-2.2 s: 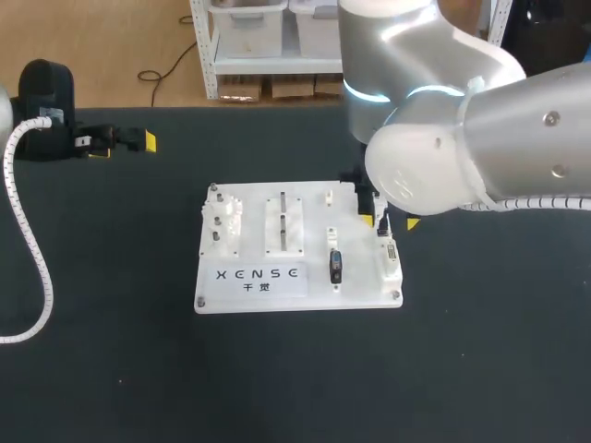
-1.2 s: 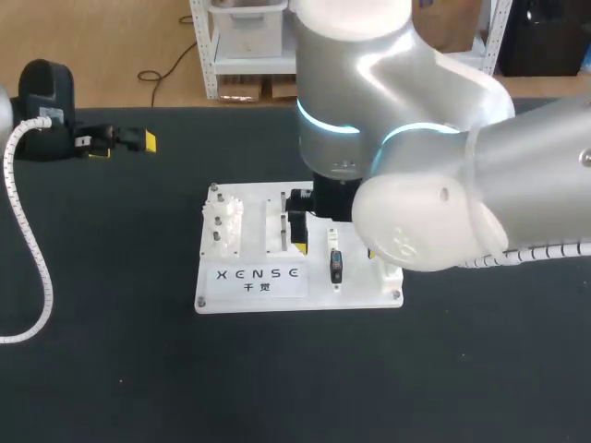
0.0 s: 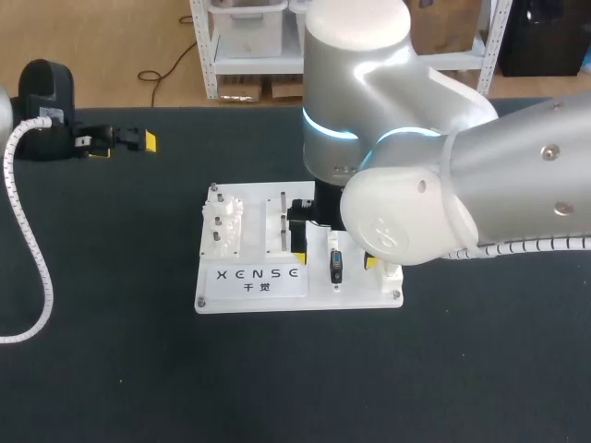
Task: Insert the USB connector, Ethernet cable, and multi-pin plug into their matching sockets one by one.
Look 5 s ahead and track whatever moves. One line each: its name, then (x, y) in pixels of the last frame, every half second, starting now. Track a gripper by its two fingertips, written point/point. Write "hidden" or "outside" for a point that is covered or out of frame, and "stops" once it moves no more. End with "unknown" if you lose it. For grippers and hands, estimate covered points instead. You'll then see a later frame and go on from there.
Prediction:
black multi-pin plug: (336, 267) (336, 267) (336, 267) (336, 267) (336, 267) (336, 265) (335, 257) (354, 245) (387, 242) (394, 244) (393, 244)
robot's right gripper: (309, 262)/(367, 265) (309, 262)/(367, 265) (309, 262)/(367, 266) (324, 265)/(353, 266) (330, 266)/(348, 267) (333, 266)/(344, 266) (332, 256)/(343, 256) (347, 242)/(358, 242) (386, 240)/(398, 241) stops

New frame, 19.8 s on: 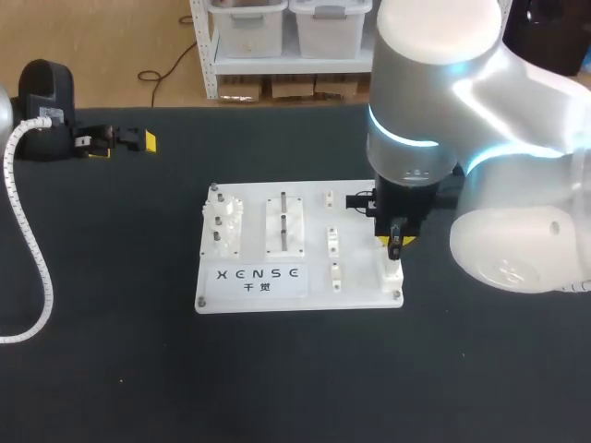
robot's right gripper: (392, 240)/(403, 241) (390, 236)/(401, 236) (390, 240)/(401, 240) (390, 240)/(401, 240) (392, 241)/(403, 241) (392, 244)/(403, 244) (391, 245)/(402, 245) (393, 247)/(404, 248) (392, 246)/(403, 246) (389, 253)/(406, 254) (374, 247)/(428, 249)

